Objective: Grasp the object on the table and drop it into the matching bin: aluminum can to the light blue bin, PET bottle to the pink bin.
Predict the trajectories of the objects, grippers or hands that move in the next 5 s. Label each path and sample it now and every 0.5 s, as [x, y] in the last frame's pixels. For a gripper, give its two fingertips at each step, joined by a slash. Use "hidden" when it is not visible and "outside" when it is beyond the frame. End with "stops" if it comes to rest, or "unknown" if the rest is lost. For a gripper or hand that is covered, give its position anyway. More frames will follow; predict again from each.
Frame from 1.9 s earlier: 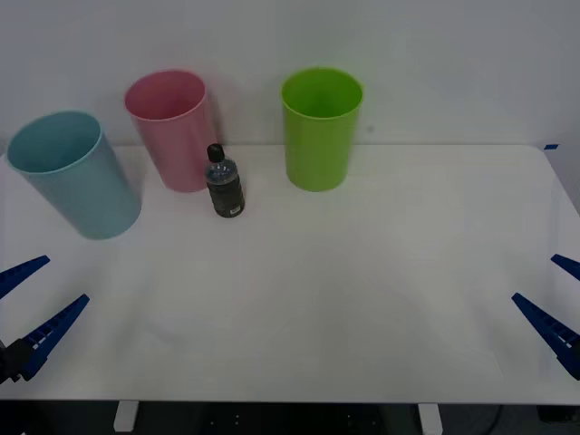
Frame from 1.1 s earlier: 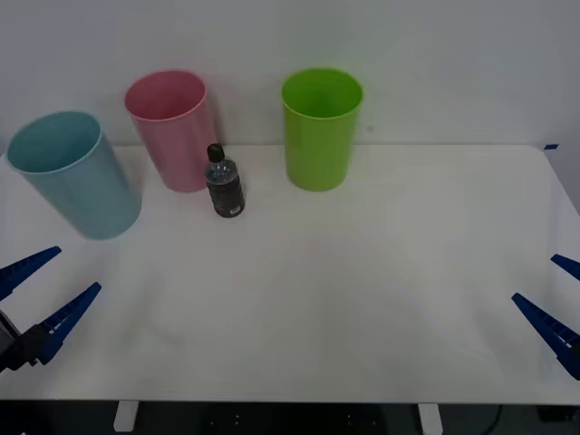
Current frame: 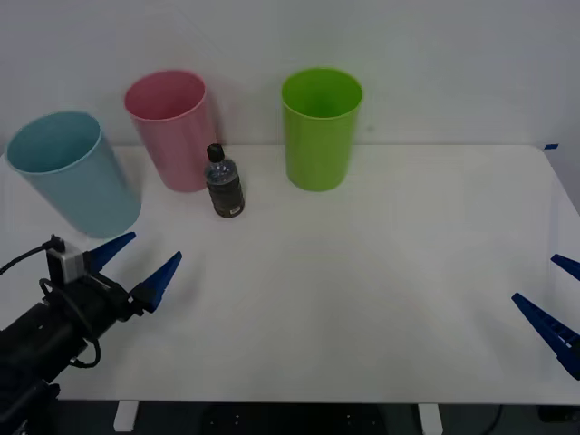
PET bottle with black cap: [224, 184] [224, 184] [224, 184] [224, 184] [224, 184] [224, 184] [223, 184] [223, 185] [222, 186] [208, 190] [189, 197]
robot's left gripper: [175, 253]/[133, 235] [178, 246]/[133, 234] [205, 231]/[160, 221] [220, 217]/[175, 208] [234, 205]/[190, 197] [244, 190]/[201, 183] [249, 182]/[205, 174] [241, 181]/[214, 175] [230, 181]/[222, 179] [218, 188]/[210, 186] [198, 192]/[189, 190]

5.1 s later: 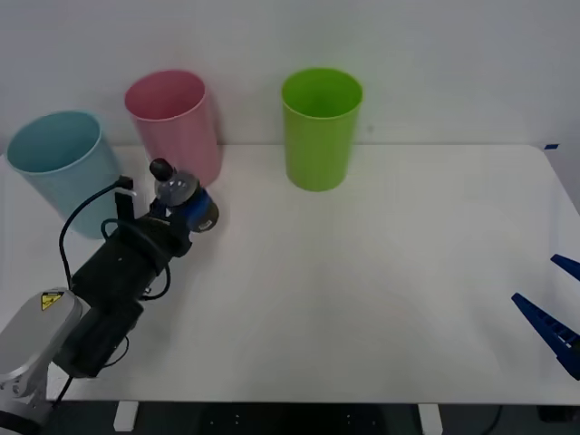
PET bottle with black cap: [187, 198] [175, 173] [164, 136] [153, 94] [142, 51] [144, 42] [145, 34] [148, 39] [165, 84] [184, 136] hidden
robot's left gripper: [195, 190]/[186, 188] [186, 166]/[176, 164] [175, 126]/[166, 125] [164, 70]/[155, 70] [154, 44]/[144, 43] [156, 35]/[147, 34] [155, 27]/[146, 25] [159, 30]/[146, 27] [177, 38]/[131, 25] [172, 52]/[128, 42] [161, 84]/[120, 72]

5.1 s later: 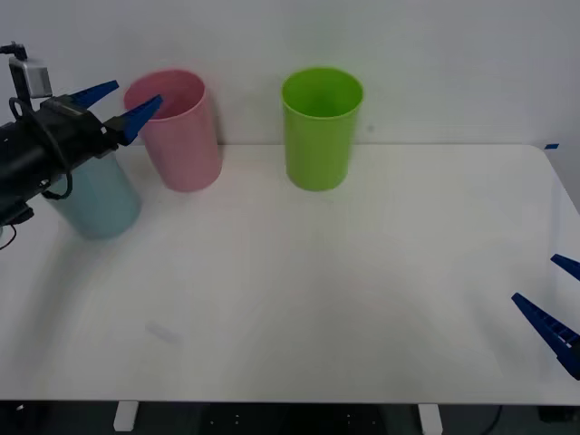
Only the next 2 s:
robot's left gripper: [155, 99]/[115, 86] [118, 152]/[82, 133] [86, 202]/[54, 173] [53, 253]/[20, 217] [37, 301]/[4, 259]

